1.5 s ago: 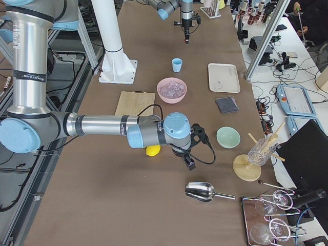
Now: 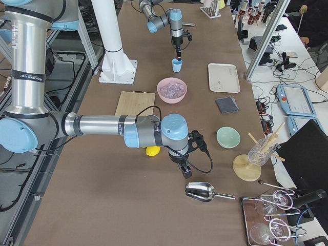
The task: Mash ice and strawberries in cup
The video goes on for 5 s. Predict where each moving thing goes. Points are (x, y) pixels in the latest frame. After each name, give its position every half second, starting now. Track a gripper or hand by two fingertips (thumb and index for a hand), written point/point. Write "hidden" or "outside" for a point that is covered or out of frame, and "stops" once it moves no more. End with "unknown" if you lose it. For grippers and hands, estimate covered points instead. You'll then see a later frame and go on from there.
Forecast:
steel muddler with black tip: (184, 24) (184, 24) (184, 24) (184, 24) (184, 24) (184, 24) (184, 24) (186, 24) (188, 24) (193, 23) (198, 22)
hand on the right: (302, 38)/(300, 40) (302, 37)/(300, 39) (302, 36)/(300, 38) (302, 35)/(299, 38) (302, 35)/(299, 37) (302, 32)/(299, 35) (302, 25)/(299, 29) (301, 28)/(299, 32) (300, 31)/(298, 35) stops
robot's left gripper: (178, 59)/(178, 61) (177, 57)/(178, 61) (185, 45)/(186, 51) (198, 31)/(197, 36) (196, 20)/(195, 25) (191, 20)/(190, 25) (188, 23)/(187, 28) (186, 26)/(186, 28) (190, 27)/(189, 28) (201, 26)/(200, 27) (207, 23)/(206, 23)
robot's right gripper: (177, 158)/(186, 174) (178, 156)/(188, 173) (179, 156)/(188, 173) (179, 155)/(189, 172) (180, 154)/(190, 171) (181, 152)/(191, 168) stops

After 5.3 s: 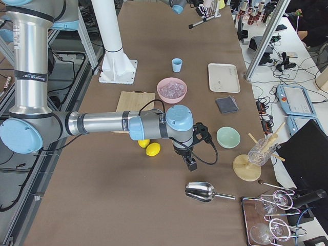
steel muddler with black tip: (201, 22) (196, 29) (191, 36) (186, 43) (185, 44) (184, 45) (183, 47) (180, 52) (180, 53) (180, 53) (184, 50)
robot's left gripper: (206, 23)/(204, 23) (201, 30)/(198, 30) (194, 33)/(191, 33) (189, 42)/(186, 42) (187, 47)/(184, 47) (186, 46)/(183, 46) (186, 46)/(183, 46) (184, 49)/(181, 49) (187, 43)/(184, 44) (184, 49)/(181, 49) (184, 50)/(181, 50)

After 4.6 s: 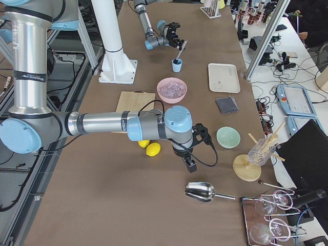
steel muddler with black tip: (180, 53) (185, 49) (190, 45) (195, 40) (192, 33) (188, 25) (184, 19) (182, 20) (180, 22) stops
hand on the right: (300, 33)/(298, 35) (304, 29)/(301, 32) (308, 26)/(305, 29) (312, 23)/(309, 26) outside outside outside outside (315, 26)/(313, 31) (313, 33)/(312, 38) (309, 36)/(308, 41)
robot's left gripper: (184, 50)/(181, 50) (185, 48)/(182, 49) (193, 45)/(191, 45) (199, 41)/(198, 40) (200, 33)/(200, 33) (192, 25)/(192, 26) (187, 20)/(186, 21) (183, 21)/(182, 22) (182, 21)/(181, 23) (187, 14)/(187, 17) (191, 3)/(192, 5)
robot's right gripper: (181, 152)/(191, 169) (181, 153)/(190, 170) (182, 153)/(191, 170) (182, 152)/(192, 169) (182, 153)/(192, 170) (183, 152)/(192, 170) (183, 152)/(193, 169) (183, 152)/(193, 169) (184, 152)/(193, 169) (186, 147)/(195, 164) (188, 142)/(195, 160)

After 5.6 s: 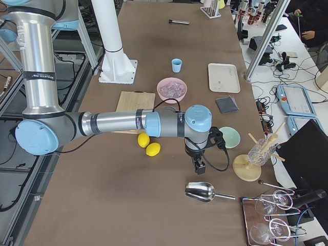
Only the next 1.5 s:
hand on the right: (304, 32)/(301, 35) (305, 30)/(302, 33) (306, 28)/(304, 30) (306, 26)/(304, 29)
robot's right gripper: (190, 152)/(197, 170) (189, 156)/(196, 174) (191, 155)/(198, 172) (195, 157)/(204, 174)

